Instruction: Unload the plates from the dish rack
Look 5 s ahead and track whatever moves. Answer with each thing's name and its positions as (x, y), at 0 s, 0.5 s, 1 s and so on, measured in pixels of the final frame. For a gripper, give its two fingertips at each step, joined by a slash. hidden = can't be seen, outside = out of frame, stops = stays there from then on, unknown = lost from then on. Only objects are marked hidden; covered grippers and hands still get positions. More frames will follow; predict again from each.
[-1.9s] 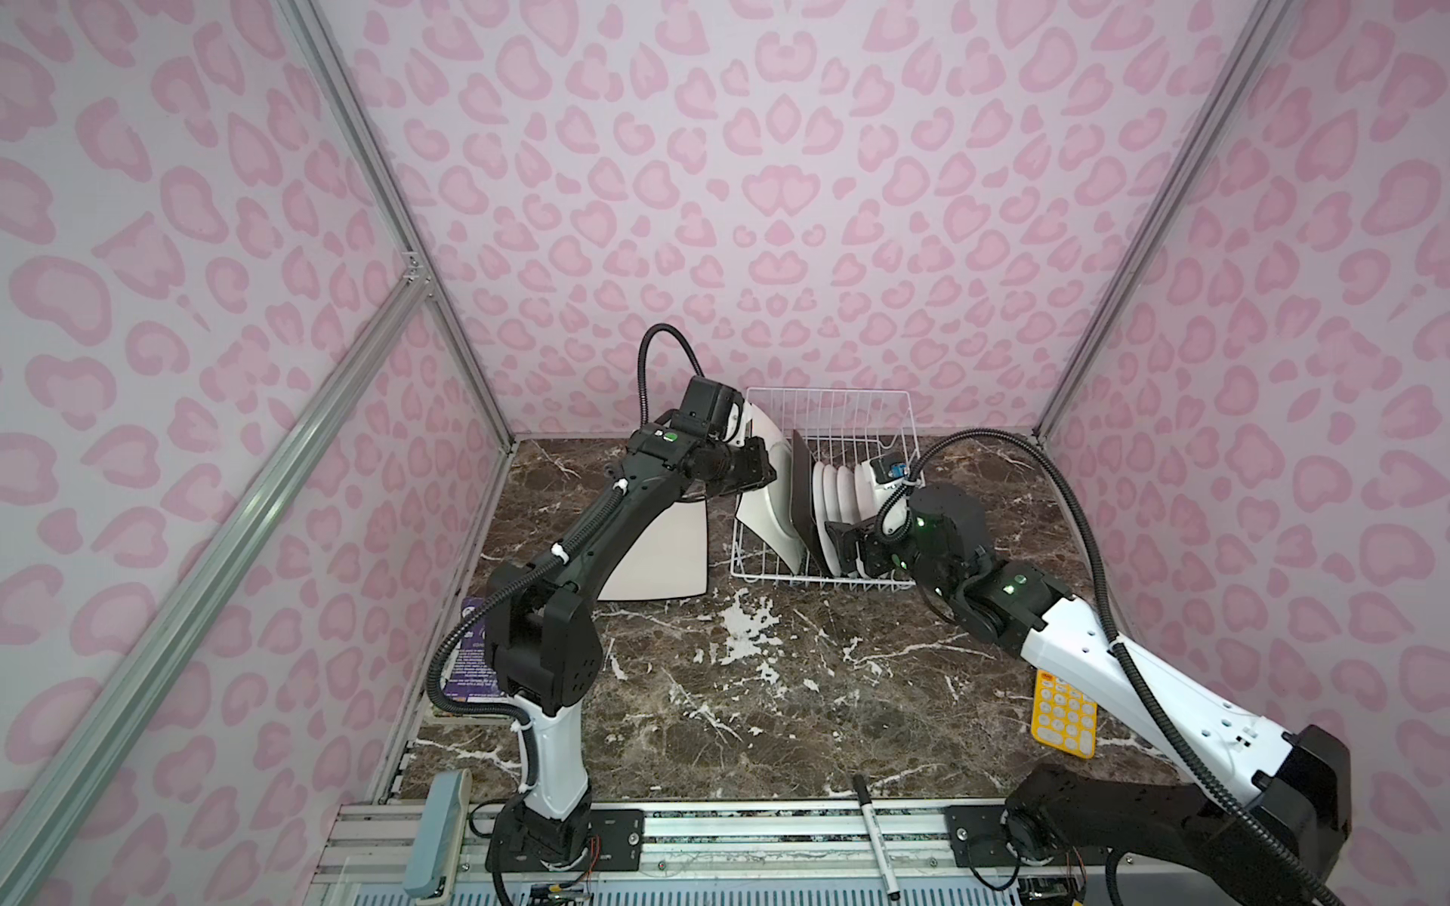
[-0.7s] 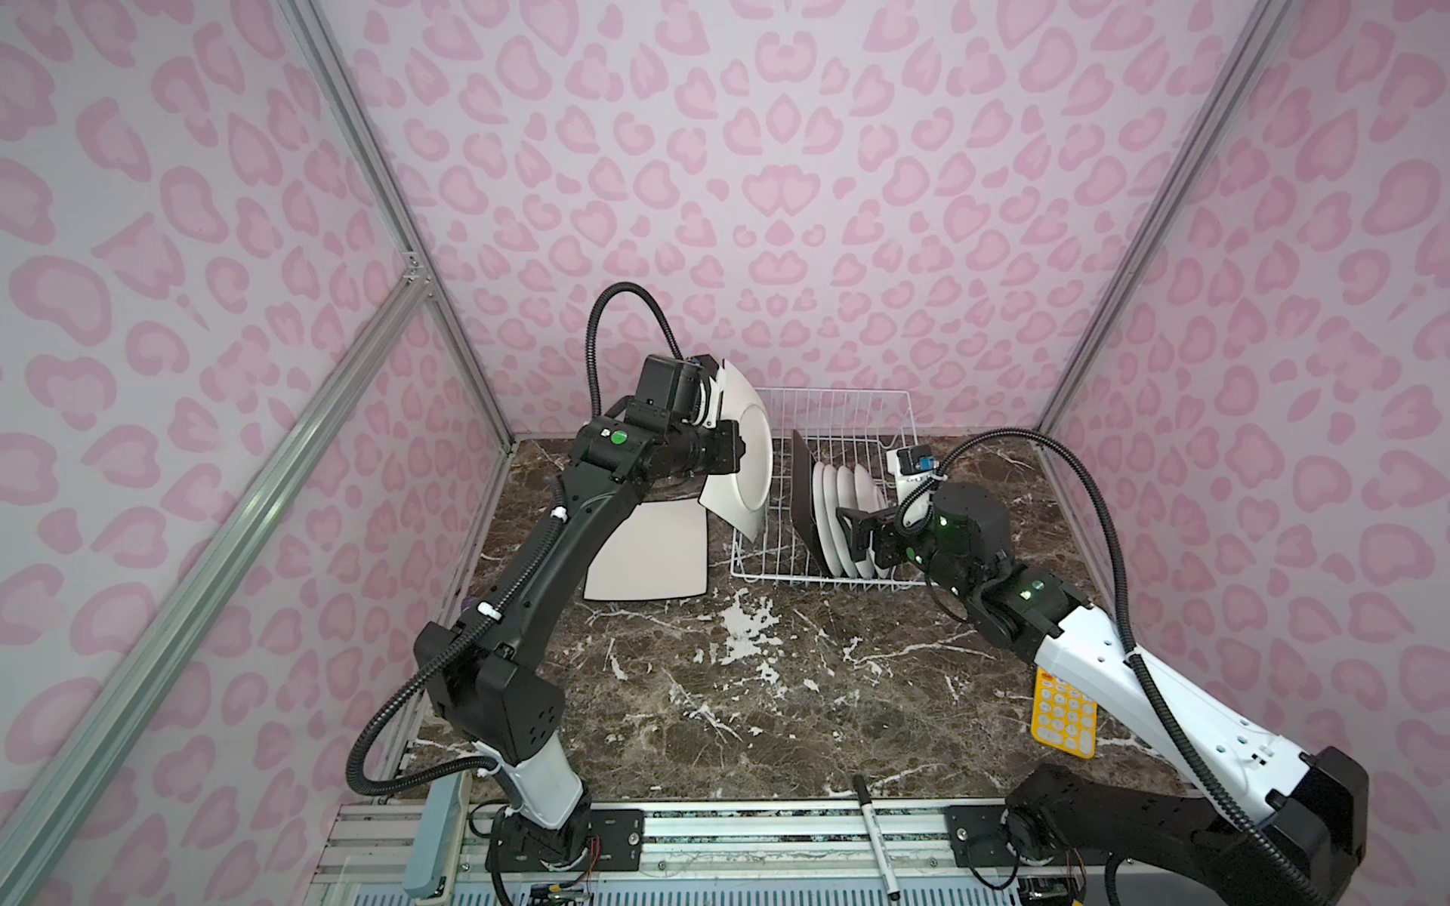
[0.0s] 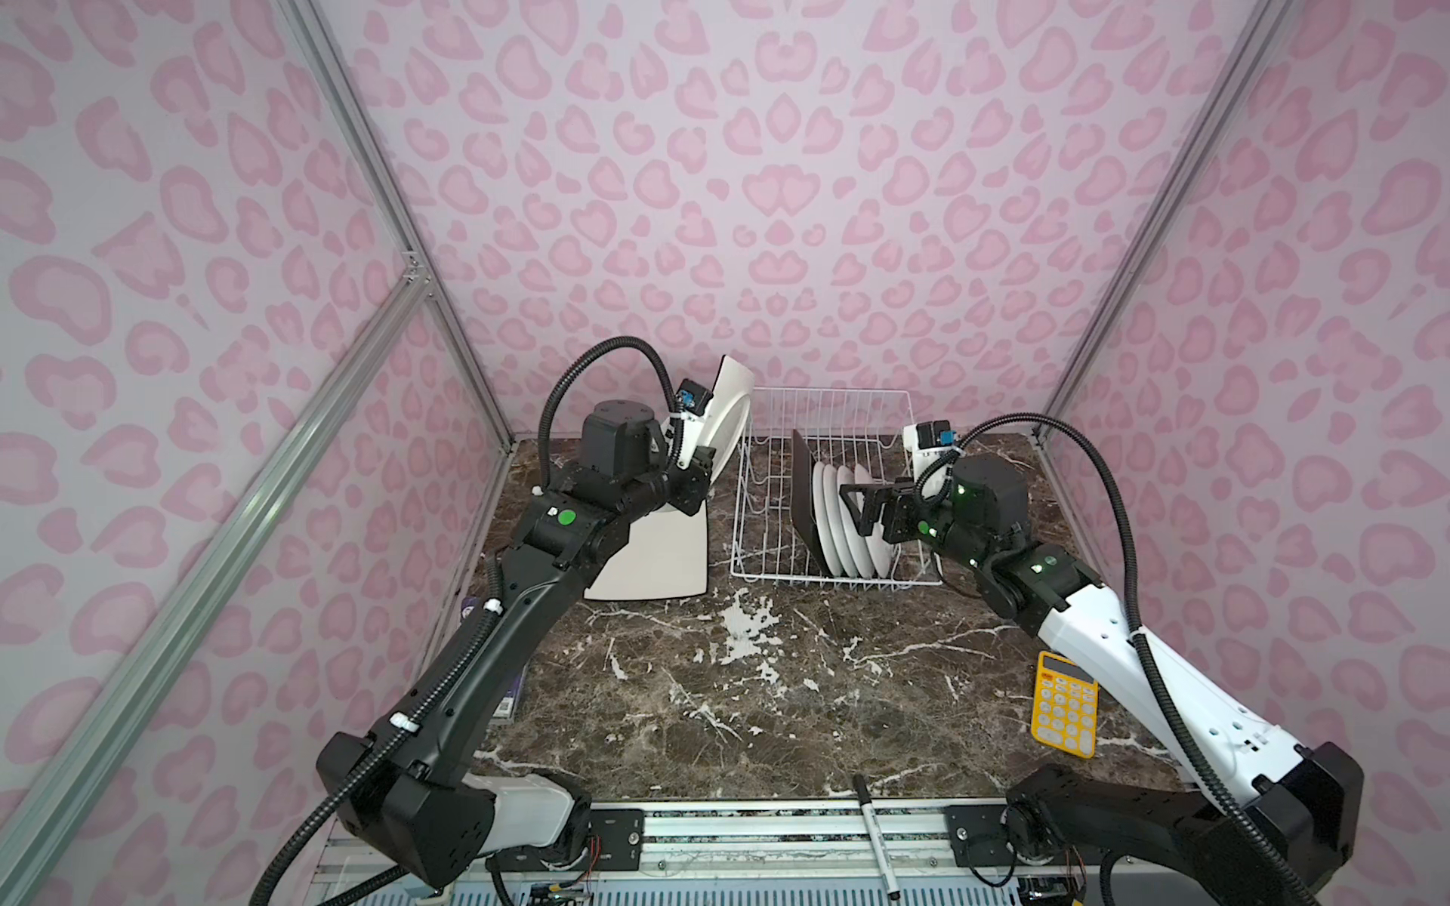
white square plate: (723, 421) (744, 443) (742, 465) (749, 469) (758, 471) (766, 473) (766, 472) (765, 468) (777, 461) (807, 436) (807, 430)
robot's left gripper: (705, 446)/(712, 451) (717, 472)/(723, 480) (722, 496)/(725, 504) (736, 497)/(738, 505) (748, 498)/(749, 505) (759, 502)/(760, 509) (758, 500)/(758, 507) (753, 492)/(754, 508) (737, 470)/(751, 517) (710, 460)/(746, 513) (635, 398)/(704, 432)
robot's right gripper: (843, 489)/(894, 483) (858, 471)/(898, 483) (853, 443)/(884, 460) (820, 450)/(849, 469) (810, 465)/(833, 481) (805, 476)/(819, 488) (805, 486)/(812, 493) (805, 481)/(808, 485) (819, 472)/(821, 476) (848, 447)/(849, 451) (847, 444)/(849, 448)

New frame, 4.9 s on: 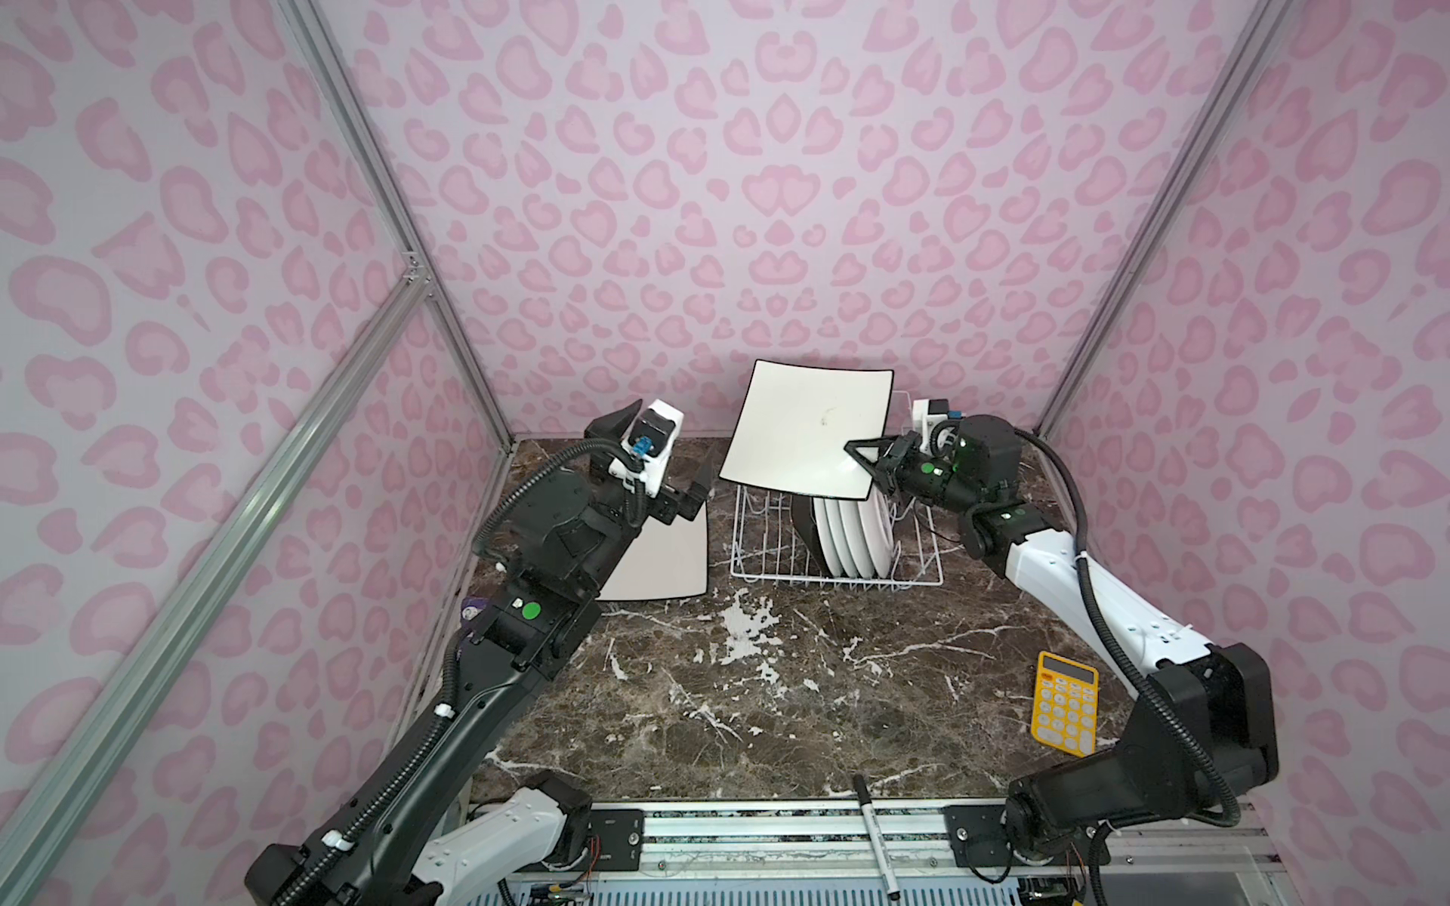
white square plate: (807, 430) (806, 432) (803, 439) (795, 448) (789, 450) (784, 446) stops
robot's left gripper: (643, 403)/(711, 442) (629, 411)/(682, 408) (675, 441)/(714, 423) (705, 456)/(735, 434) (735, 474)/(761, 452) (751, 470)/(765, 456) (753, 475)/(765, 461) (753, 475)/(764, 461) (744, 478)/(757, 463) stops
robot's right gripper: (847, 444)/(849, 448) (846, 446)/(848, 451) (844, 451)/(846, 455) (835, 459)/(837, 463) (827, 462)/(829, 466) stops

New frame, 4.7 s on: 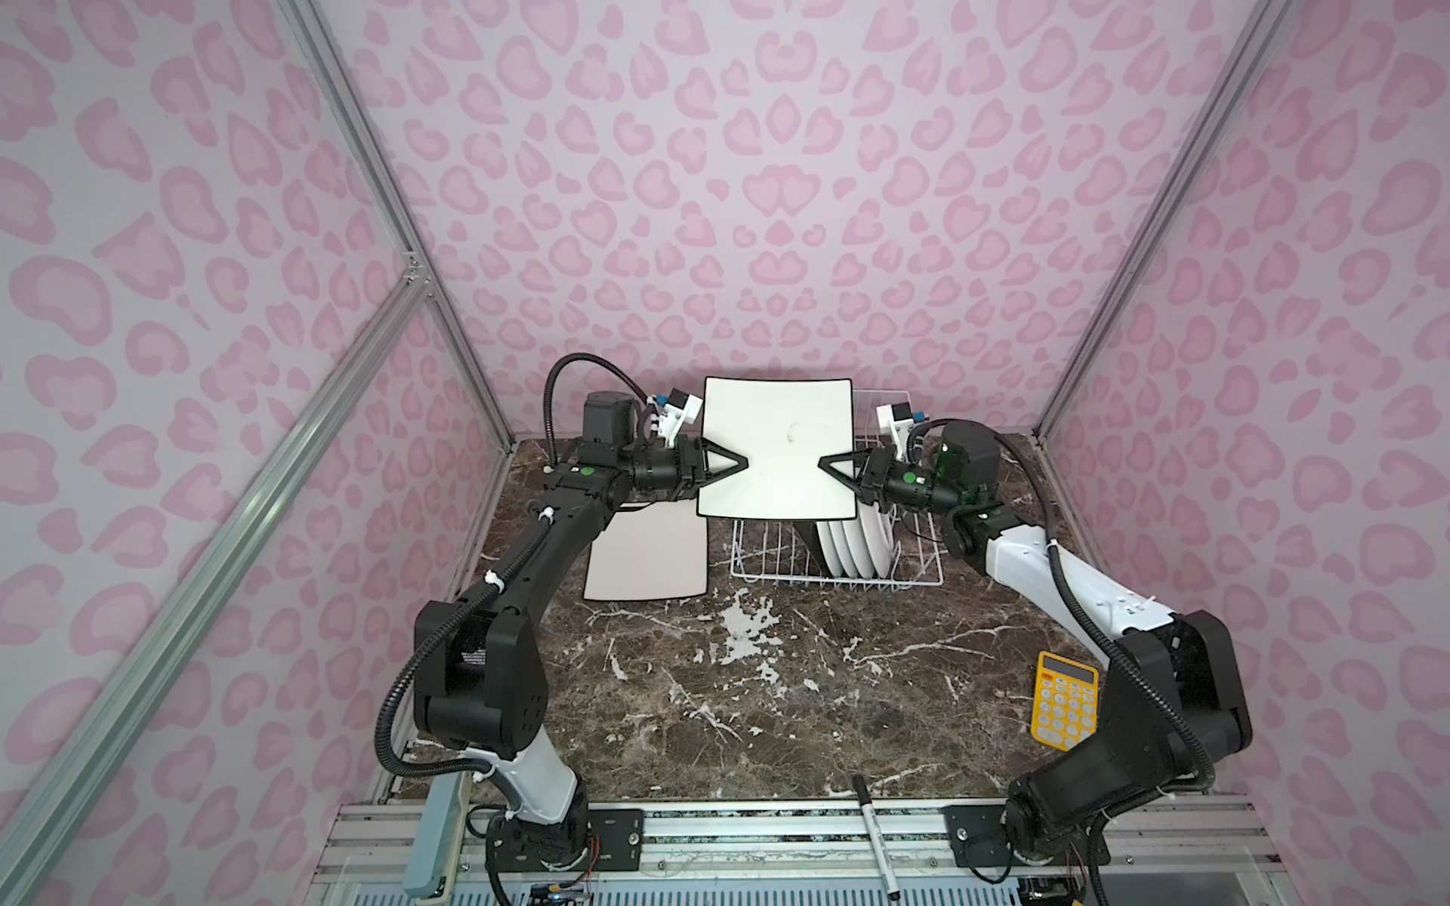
white square plate: (777, 448) (777, 447) (777, 446) (778, 439) (750, 422) (699, 416) (635, 440) (616, 477) (633, 492) (639, 503) (640, 520)
robot's left gripper: (741, 473)/(749, 464) (742, 472)/(747, 467) (743, 472)/(746, 468) (740, 462)/(743, 459) (725, 448)/(727, 446) (654, 432)/(658, 430) (593, 464)/(599, 462) (582, 498)/(589, 495) (605, 509)/(610, 506) (616, 517)/(620, 514) (612, 531)/(615, 528)
robot's right gripper: (820, 463)/(821, 466) (818, 463)/(819, 466) (818, 464)/(819, 467) (825, 455)/(832, 466) (833, 453)/(859, 464) (826, 475)/(873, 465) (798, 499)/(848, 472) (778, 516)/(827, 485) (776, 527)/(824, 494) stops

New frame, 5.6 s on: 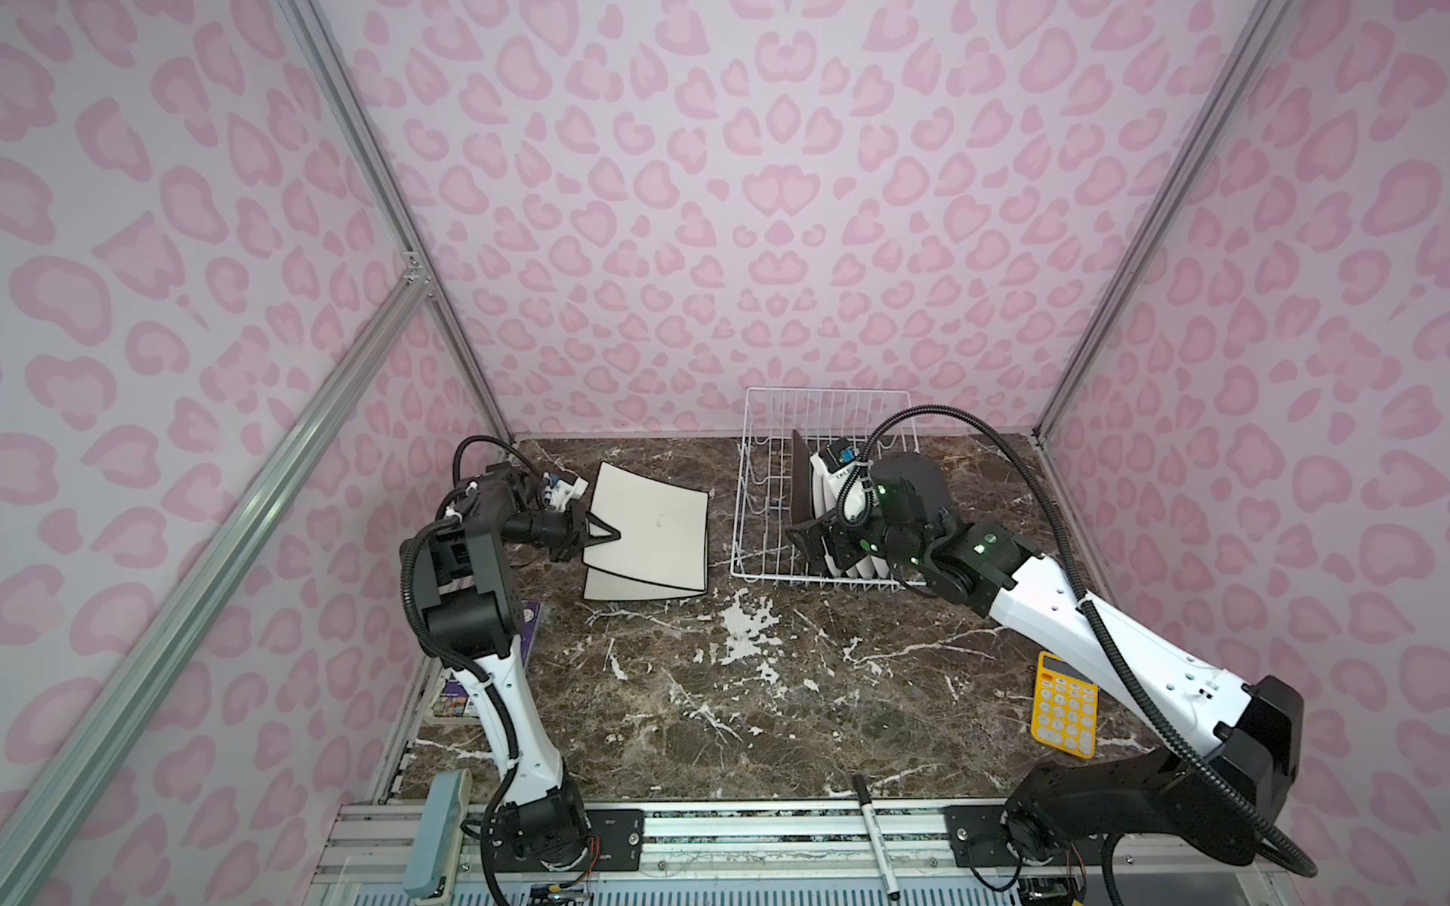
robot's left gripper: (617, 540)/(620, 536) (607, 545)/(613, 539) (609, 554)/(614, 548) (608, 560)/(616, 550) (597, 563)/(614, 545) (587, 565)/(607, 547) (580, 565)/(602, 547) (558, 540)/(585, 521) (556, 491)/(594, 475) (624, 454)/(669, 452) (710, 447)/(754, 447)
robot's right gripper: (788, 532)/(837, 500) (791, 535)/(841, 503) (793, 537)/(843, 506) (792, 538)/(842, 506) (790, 536)/(840, 505) (782, 528)/(832, 497) (780, 534)/(830, 503) (799, 523)/(853, 494) (819, 510)/(877, 485) (833, 501)/(893, 483) (847, 497)/(906, 486)

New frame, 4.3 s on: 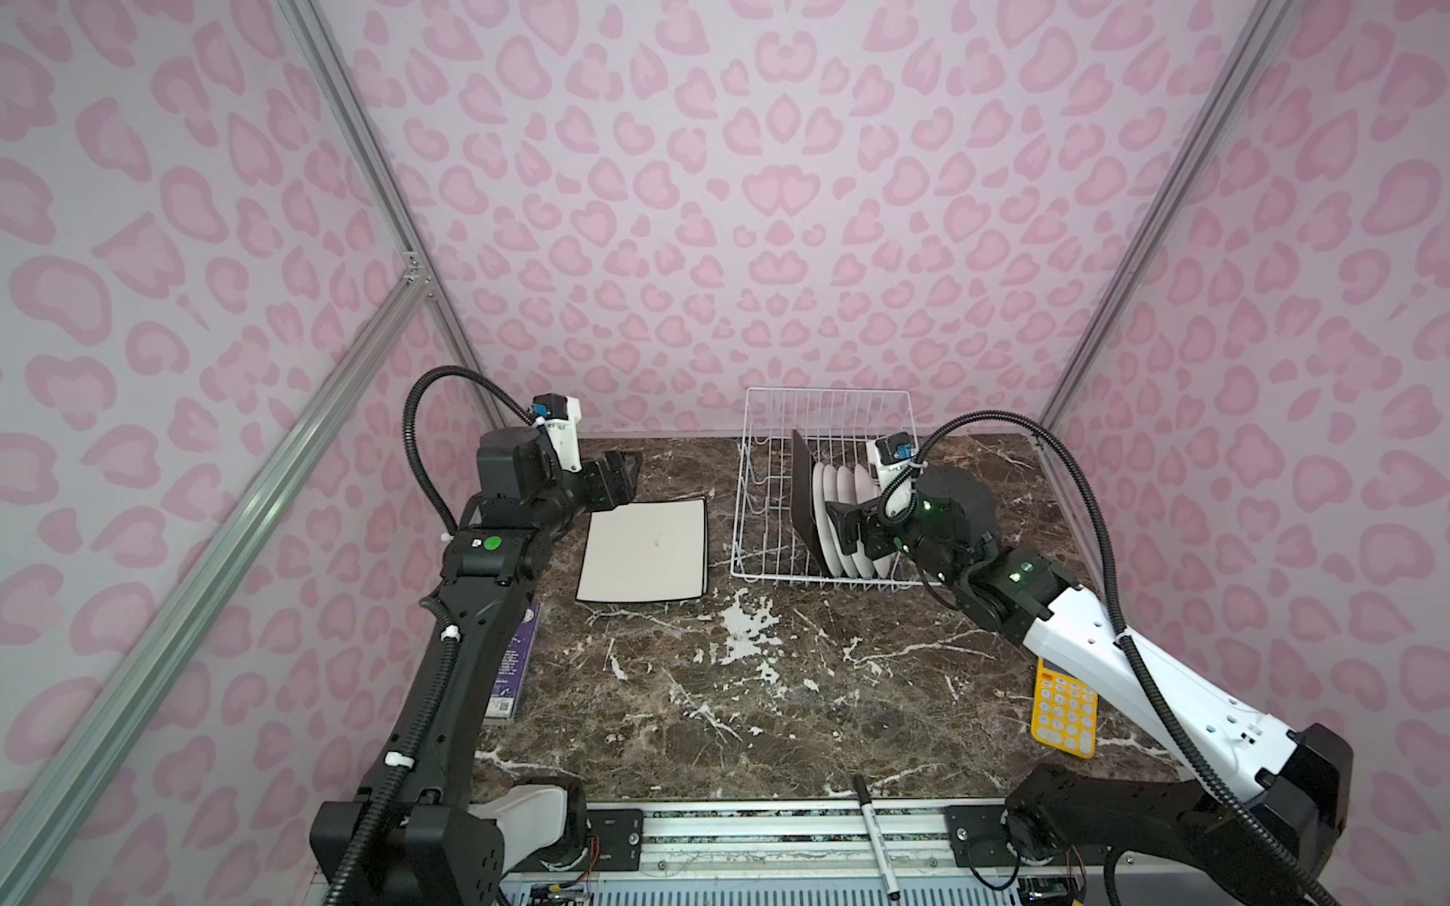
robot's left gripper: (596, 462)/(640, 456) (680, 444)/(725, 444) (753, 459)/(797, 459) (778, 478)/(817, 474) (788, 485)/(811, 480) (793, 487)/(810, 482) (801, 484)/(810, 482) stops
robot's right gripper: (829, 504)/(888, 483) (844, 497)/(904, 484) (850, 496)/(910, 487) stops

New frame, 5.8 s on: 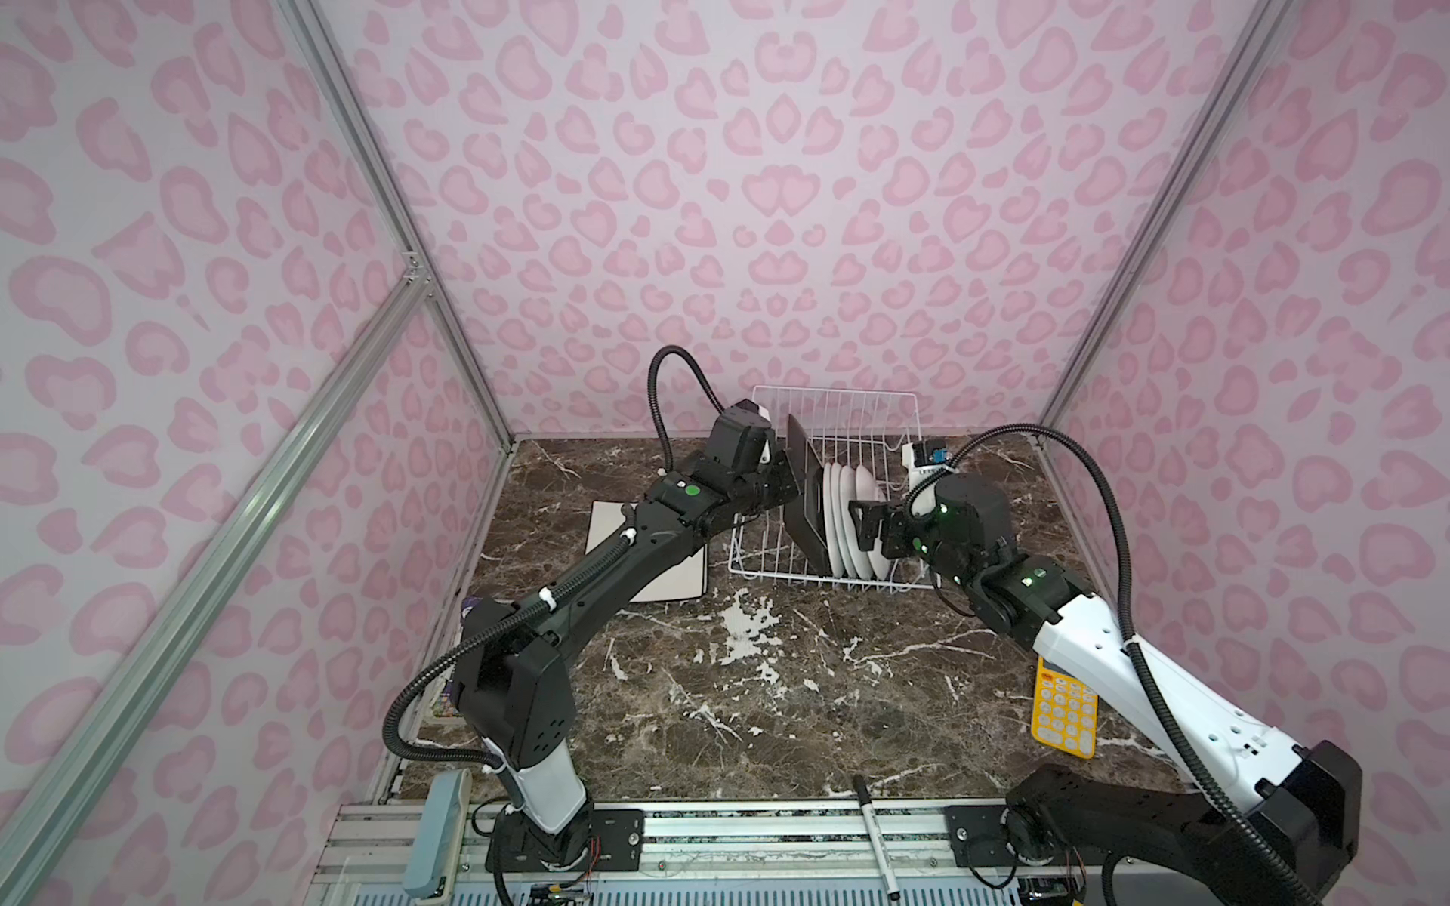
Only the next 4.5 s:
black square plate: (804, 494) (797, 485) (788, 478) (775, 459) (772, 447) (775, 458) (779, 478) (786, 491) (795, 495) (804, 499)
robot's left gripper: (800, 474)/(804, 473) (794, 465)/(798, 463) (785, 459)/(789, 458) (776, 449)/(781, 448) (769, 446)/(773, 448) (759, 472)/(762, 476) (774, 517)/(776, 521) (795, 537)/(795, 541) (808, 541)/(808, 545) (810, 541)/(810, 545)
robot's right gripper: (852, 504)/(910, 498) (852, 504)/(910, 498) (852, 505)/(910, 500) (853, 502)/(911, 497) (866, 489)/(920, 495) (890, 453)/(921, 480) (876, 441)/(901, 469) (850, 461)/(873, 485) (843, 477)/(862, 495) (839, 488)/(851, 500)

